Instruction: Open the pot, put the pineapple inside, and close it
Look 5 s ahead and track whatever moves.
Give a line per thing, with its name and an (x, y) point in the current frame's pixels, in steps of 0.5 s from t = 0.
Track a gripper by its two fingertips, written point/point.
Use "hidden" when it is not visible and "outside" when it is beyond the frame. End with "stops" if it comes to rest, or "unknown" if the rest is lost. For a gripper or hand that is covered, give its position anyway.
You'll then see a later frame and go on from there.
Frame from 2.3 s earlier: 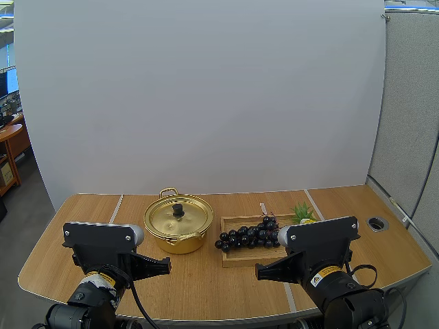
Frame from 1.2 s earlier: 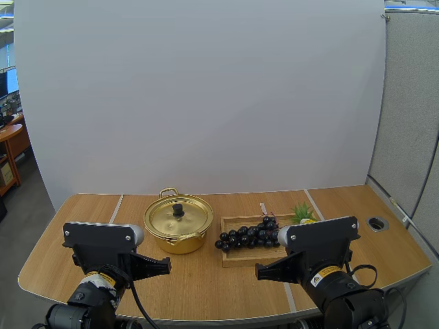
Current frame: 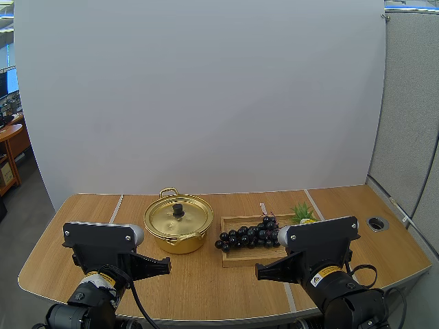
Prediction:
left gripper: (122, 238)/(126, 238) (112, 205)/(116, 205) (96, 149)/(101, 149) (84, 146)/(90, 146) (86, 176)/(92, 176) (103, 166)/(108, 167) (129, 161)/(133, 162) (151, 175)/(155, 175) (152, 180)/(156, 181) (152, 183)/(156, 183) (146, 186)/(161, 183)
right gripper: (292, 239)/(296, 239) (297, 213)/(302, 212) (307, 173)/(312, 173) (321, 163)/(327, 163) (333, 162)/(339, 161) (325, 162)/(331, 162) (317, 170)/(325, 170) (312, 186)/(330, 185) (301, 195)/(338, 192) (295, 201)/(342, 197) (295, 201)/(342, 197)

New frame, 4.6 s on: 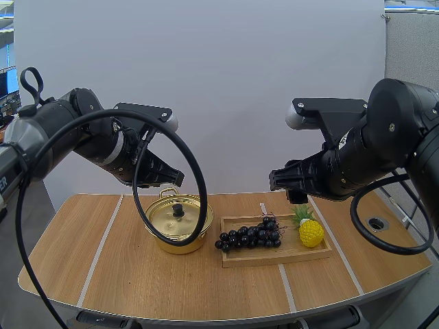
gold pot lid with black knob: (178, 216) (178, 216) (178, 216) (178, 216) (178, 216) (178, 216) (178, 216) (178, 216) (173, 205) (166, 111) (144, 18)
left gripper: (152, 182)/(156, 183) (144, 186)/(163, 183) (145, 206)/(164, 183) (163, 199)/(179, 186) (173, 195)/(188, 194) (171, 207)/(188, 208) (172, 212)/(188, 215) (174, 212)/(184, 214) (170, 201)/(178, 202) (162, 107)/(171, 107) (139, 17)/(148, 17)

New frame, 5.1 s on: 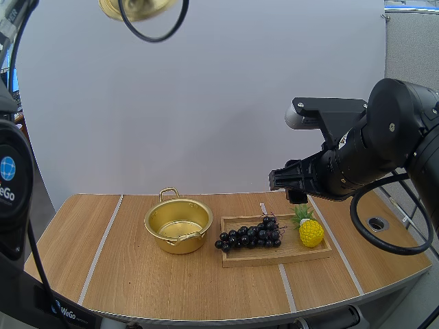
gold pot lid with black knob: (139, 0) (128, 0) stops
yellow toy pineapple: (309, 228) (309, 228) (309, 228) (309, 228) (309, 228) (309, 228) (309, 228) (309, 228) (309, 228) (294, 219) (258, 197)
right gripper: (295, 201)/(342, 197) (299, 202)/(343, 197) (297, 205)/(332, 201) (306, 215)/(336, 212) (305, 221)/(332, 216) (302, 230)/(328, 224) (300, 237)/(325, 231) (300, 238)/(324, 232) (301, 238)/(323, 232) (286, 230)/(309, 223) (250, 210)/(273, 200)

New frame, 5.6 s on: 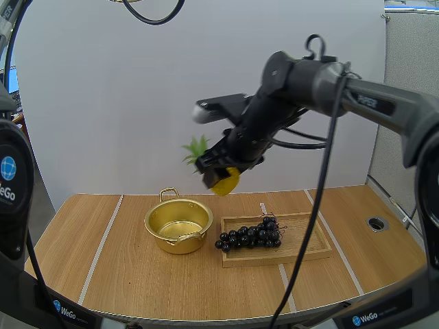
yellow toy pineapple: (215, 171) (185, 188) (182, 199) (185, 211) (183, 222) (181, 226) stops
right gripper: (208, 186)/(230, 173) (179, 203)/(201, 192) (177, 213)/(198, 203) (179, 223)/(201, 213) (179, 233)/(200, 222) (176, 236)/(199, 225) (176, 226)/(200, 214) (176, 202)/(202, 188) (185, 179)/(210, 167) (221, 176)/(244, 172) (249, 176)/(271, 177)

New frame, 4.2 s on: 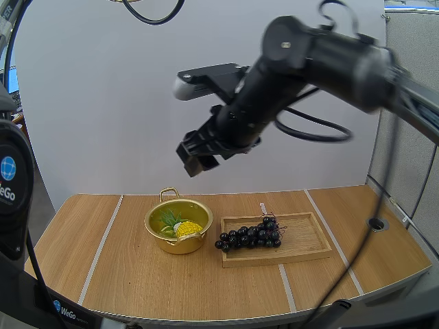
gold pot lid with black knob: (127, 0) (127, 0) (127, 0) (127, 0) (130, 1) (139, 27) (154, 99) (172, 167) (178, 204) (179, 209) (179, 214)
left gripper: outside outside outside outside outside (135, 24)/(145, 24) (150, 94)/(160, 95) (168, 162)/(177, 163) (175, 199)/(184, 201) (176, 205)/(185, 206) (176, 211)/(185, 212)
right gripper: (192, 175)/(214, 164) (240, 176)/(265, 177) (255, 177)/(275, 178) (269, 177)/(286, 179) (278, 178)/(292, 180) (279, 178)/(293, 180) stops

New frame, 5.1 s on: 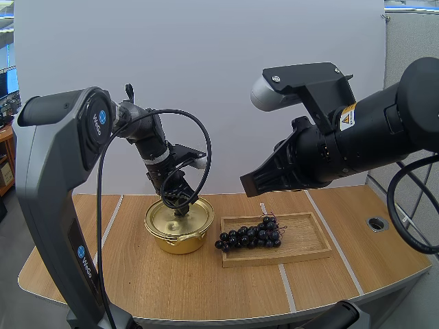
left gripper: (176, 212)/(185, 213) (174, 210)/(189, 215) (172, 197)/(191, 203) (169, 162)/(188, 167) (154, 128)/(173, 131) (133, 105)/(154, 76) (116, 110)/(125, 106) (127, 186)/(133, 186) (113, 176)/(119, 176) (101, 175)/(106, 175) (113, 209)/(117, 209)
right gripper: (282, 178)/(296, 180) (282, 178)/(296, 180) (282, 178)/(296, 180) (282, 178)/(296, 180) (282, 178)/(296, 180) (283, 177)/(296, 178) (288, 168)/(297, 168) (300, 158)/(307, 157) (312, 164)/(318, 162) (301, 187)/(306, 186) (295, 217)/(299, 217)

